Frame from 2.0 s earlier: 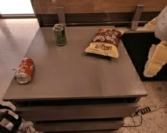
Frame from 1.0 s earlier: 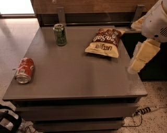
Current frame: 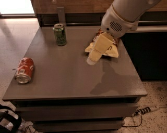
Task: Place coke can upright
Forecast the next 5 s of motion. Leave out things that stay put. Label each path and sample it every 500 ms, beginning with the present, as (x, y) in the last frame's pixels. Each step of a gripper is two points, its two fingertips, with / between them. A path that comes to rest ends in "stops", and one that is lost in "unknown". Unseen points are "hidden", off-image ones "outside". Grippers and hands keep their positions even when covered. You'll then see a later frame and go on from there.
robot gripper: (90, 63)/(106, 22) (67, 63)/(87, 24) (59, 64)/(81, 24) (57, 59)/(84, 31) (51, 52)/(83, 41) (39, 48)/(77, 39) (28, 49)/(69, 41) (24, 52)/(66, 46) (20, 55)/(63, 50) (17, 55)/(61, 51) (14, 58)/(58, 54)

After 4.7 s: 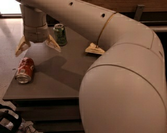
red coke can: (25, 70) (25, 70) (25, 70) (25, 70) (25, 70) (25, 70) (26, 70) (26, 72) (23, 72) (24, 71) (31, 65)
robot gripper: (16, 56)/(60, 51) (12, 59)/(57, 55) (8, 62)/(53, 59) (2, 66)/(49, 62) (3, 67)/(47, 64) (7, 68)/(46, 65) (16, 69)/(46, 66) (18, 69)/(36, 68) (15, 69)/(34, 69) (15, 68)/(35, 67) (22, 62)/(41, 61)

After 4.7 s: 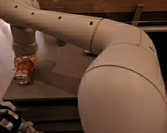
red coke can: (25, 70) (34, 63) (41, 55) (47, 49) (50, 46) (46, 45) (42, 43) (39, 42) (39, 43) (38, 45) (34, 49)
robot gripper: (16, 67)/(35, 66) (25, 59)/(44, 58) (33, 51)/(51, 49) (38, 44)/(56, 41) (40, 41)/(57, 37) (35, 38)/(52, 32) (29, 37)/(46, 28) (25, 37)/(43, 27) (26, 39)/(43, 28) (26, 42)/(42, 30) (22, 47)/(37, 35)

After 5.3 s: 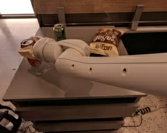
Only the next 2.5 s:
red coke can: (31, 53) (31, 55) (31, 58) (31, 59) stops
robot gripper: (19, 51)/(33, 38) (18, 54)/(33, 41) (18, 56)/(33, 44) (18, 58)/(33, 45) (17, 56)/(33, 44) (11, 64)/(41, 39)

